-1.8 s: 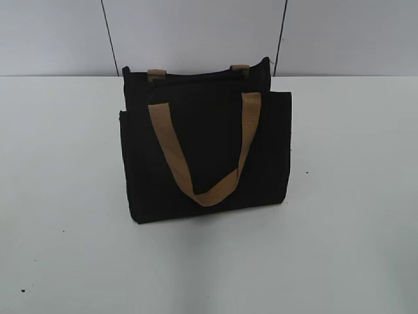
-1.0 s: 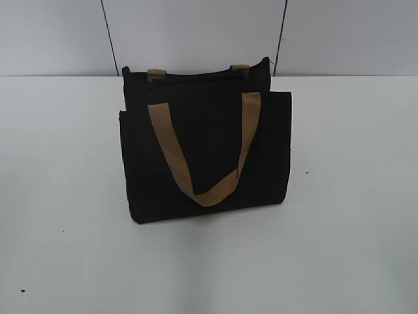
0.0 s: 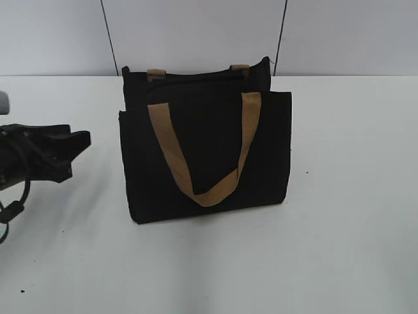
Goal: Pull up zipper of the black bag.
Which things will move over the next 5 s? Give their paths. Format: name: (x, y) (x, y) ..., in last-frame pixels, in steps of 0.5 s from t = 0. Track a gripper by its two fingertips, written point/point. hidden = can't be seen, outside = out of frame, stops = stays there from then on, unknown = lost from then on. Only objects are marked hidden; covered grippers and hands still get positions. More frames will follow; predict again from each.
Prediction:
metal zipper pull with ring: hidden hidden hidden hidden hidden hidden (108, 61) (125, 78) (129, 81) (130, 82) (131, 84)
robot's left gripper: (67, 130)/(85, 136) (112, 149)/(125, 159) (126, 143)/(137, 154) (132, 145)/(143, 157) (139, 145)/(145, 152) (141, 143)/(141, 143) (103, 65)/(103, 65) (100, 55)/(100, 55) (100, 55)/(100, 55) (106, 65)/(106, 65) (106, 66)/(106, 66)
robot's right gripper: outside outside outside outside outside outside outside outside outside (352, 113)/(382, 96) (188, 132)/(216, 109)

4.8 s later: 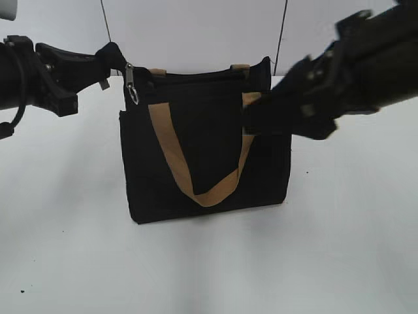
metal zipper pull with ring: (132, 84) (131, 82) (129, 80) (130, 77) (134, 68) (128, 68) (148, 70) (175, 73) (225, 73) (257, 71) (251, 80)
robot's left gripper: (107, 66)/(107, 66) (106, 64)/(106, 64) (106, 61)/(106, 61) (107, 60)/(107, 60) (107, 60)/(107, 60) (102, 66)/(102, 66) (84, 82)/(84, 82) (85, 83)/(85, 83) (77, 88)/(77, 88) (77, 88)/(77, 88) (66, 79)/(85, 86)
robot's right gripper: (247, 122)/(274, 101) (139, 137)/(165, 108) (128, 116)/(147, 103) (121, 106)/(136, 97) (128, 93)/(138, 88) (132, 90)/(132, 90) (140, 78)/(140, 78) (192, 76)/(192, 76) (245, 74)/(245, 74) (274, 72)/(274, 72) (254, 66)/(275, 65)

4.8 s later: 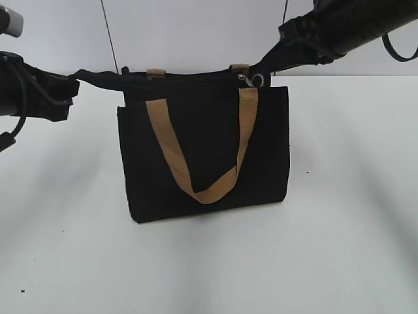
robot's left gripper: (73, 85)/(76, 87) (59, 75)/(92, 81) (15, 74)/(56, 74) outside/(2, 136) outside stops
robot's right gripper: (265, 67)/(271, 67) (251, 73)/(282, 75) (288, 66)/(324, 66) (344, 133)/(379, 122) outside outside stops

